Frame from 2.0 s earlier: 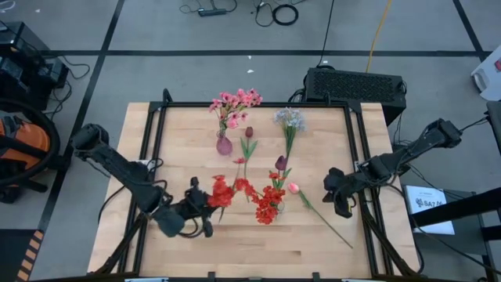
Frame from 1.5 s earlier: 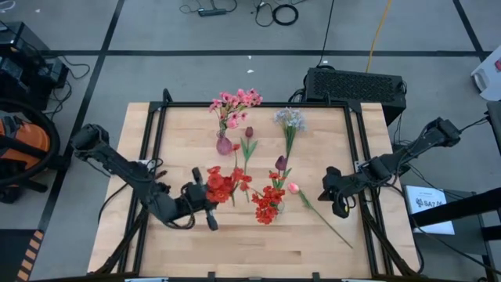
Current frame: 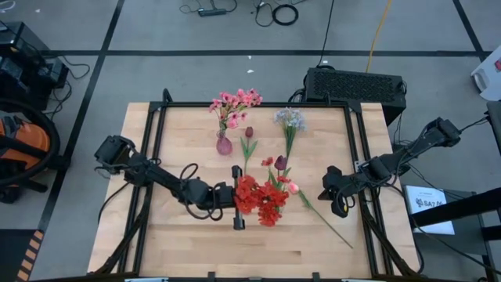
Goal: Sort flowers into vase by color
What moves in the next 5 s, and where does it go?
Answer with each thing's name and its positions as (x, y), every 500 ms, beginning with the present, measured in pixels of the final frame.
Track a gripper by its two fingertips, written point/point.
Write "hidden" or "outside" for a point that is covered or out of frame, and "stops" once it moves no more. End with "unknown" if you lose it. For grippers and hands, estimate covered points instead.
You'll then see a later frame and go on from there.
red flower sprig: (255, 191) (269, 197) (282, 203) (285, 204) (286, 204) (289, 211) (287, 213) stops
red flower sprig: (271, 202) (273, 205) (278, 208) (279, 208) (283, 206) (283, 194) stops
robot's left gripper: (266, 194)/(266, 194) (275, 200)/(275, 201) (280, 205)/(280, 206) (281, 203)/(281, 207) (274, 198)/(274, 207) (248, 187)/(249, 195) (227, 178)/(229, 186) (217, 181)/(218, 185) (213, 172)/(214, 176) (214, 165)/(215, 169) (211, 155)/(212, 159)
robot's right gripper: (319, 199)/(319, 199) (319, 199)/(319, 199) (319, 199)/(319, 199) (319, 199)/(319, 199) (319, 199)/(319, 199) (315, 190)/(315, 190) (309, 174)/(309, 174) (300, 165)/(300, 165) (301, 137)/(301, 137) (300, 121)/(300, 121) (296, 121)/(298, 121)

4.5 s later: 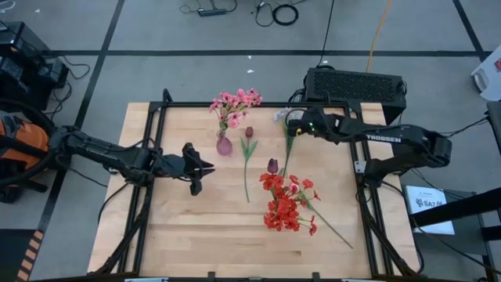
pale blue flower bunch: (290, 138) (290, 138) (290, 138) (290, 138) (292, 128) (295, 118) (293, 110) (273, 107) (239, 125) (214, 142) (212, 141)
robot's left gripper: (214, 165)/(215, 169) (211, 155)/(212, 159) (204, 152)/(205, 156) (202, 148)/(203, 151) (201, 142)/(202, 146) (200, 141)/(202, 145) (205, 140)/(206, 143) (208, 138)/(208, 142) (215, 147)/(215, 153) (212, 139)/(211, 150) (219, 140)/(219, 152)
robot's right gripper: (300, 121)/(300, 121) (296, 121)/(298, 121) (286, 121)/(292, 120) (287, 136)/(296, 136) (289, 140)/(294, 139) (289, 136)/(290, 136) (300, 116)/(300, 116) (272, 120)/(272, 119) (242, 136)/(242, 136) (219, 150)/(219, 150) (217, 150)/(217, 150)

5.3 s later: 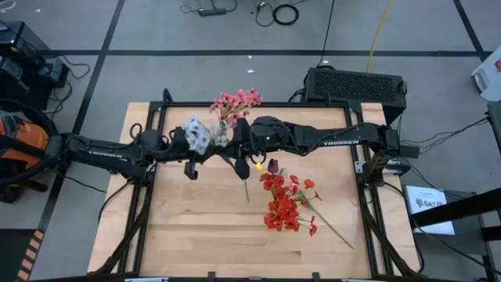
pale blue flower bunch: (211, 141) (205, 137) (196, 131) (187, 119) (191, 107) (198, 98) (198, 93) (206, 98) (212, 103) (209, 112) (207, 118)
robot's left gripper: (221, 144)/(221, 148) (221, 144)/(221, 145) (204, 131)/(204, 132) (195, 119)/(195, 120) (203, 110)/(203, 111) (210, 103)/(210, 103) (206, 99)/(206, 99) (216, 104)/(216, 104) (220, 107)/(220, 107) (219, 117)/(219, 118) (217, 124)/(218, 125)
robot's right gripper: (218, 151)/(218, 150) (221, 154)/(222, 148) (261, 135)/(264, 129) (293, 141)/(293, 140) (298, 154)/(298, 154) stops

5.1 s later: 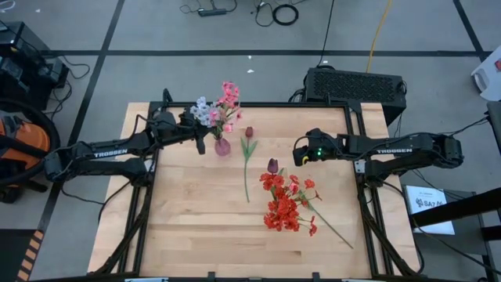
robot's left gripper: (217, 125)/(217, 125) (217, 122)/(219, 126) (217, 123)/(220, 132) (204, 117)/(209, 126) (189, 125)/(193, 134) (187, 131)/(191, 140) stops
robot's right gripper: (296, 152)/(296, 152) (296, 152)/(296, 152) (296, 152)/(296, 152) (297, 151)/(297, 151) (286, 139)/(286, 139) (262, 131)/(262, 131) (251, 139)/(255, 138) (248, 143)/(255, 140) (257, 142)/(264, 139) (254, 149)/(260, 146) (248, 155)/(254, 152)

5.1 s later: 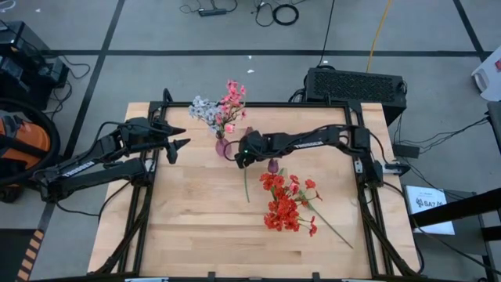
dark purple tulip: (248, 159) (248, 159) (257, 157) (263, 153) (268, 147) (280, 141) (300, 130) (323, 121) (329, 130) (325, 151) (324, 175)
light pink tulip: (317, 213) (317, 213) (317, 213) (325, 211) (334, 207) stops
robot's right gripper: (248, 156)/(254, 153) (247, 160)/(253, 157) (260, 160)/(266, 157) (263, 160)/(264, 159) (270, 154)/(270, 154) (280, 144)/(280, 144) (299, 136)/(299, 136) (319, 130)/(319, 130) (325, 141)/(325, 141) (321, 163)/(321, 163) (325, 189)/(325, 189)

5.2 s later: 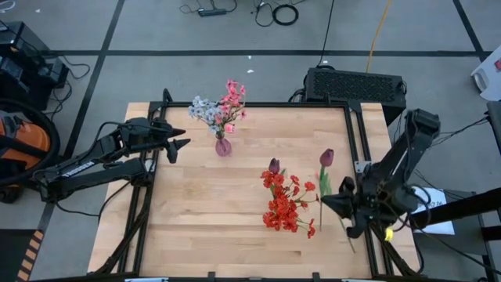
red flower sprig: (285, 215) (285, 215) (285, 215) (285, 215) (285, 217) (283, 218) (280, 219) (282, 217) (287, 214) (292, 212) (294, 211)
red flower sprig: (287, 193) (287, 193) (287, 193) (287, 193) (286, 193) (286, 194) (295, 191) (305, 188) stops
dark purple tulip: (277, 184) (277, 184) (277, 184) (277, 184) (277, 184) (277, 184) (293, 185) (310, 191) stops
dark purple tulip: (323, 184) (313, 181) (305, 172) (303, 162) (282, 170) (272, 179) (263, 186) (263, 186) (275, 179) (290, 171) (297, 166)
robot's right gripper: (322, 198)/(322, 198) (308, 195)/(308, 195) (299, 187)/(299, 187) (299, 175)/(299, 175) (277, 182)/(277, 182) (270, 189)/(270, 189) (265, 196)/(265, 196) (264, 196)/(264, 196) (273, 187)/(273, 187) (289, 182)/(289, 182) (298, 170)/(298, 170)

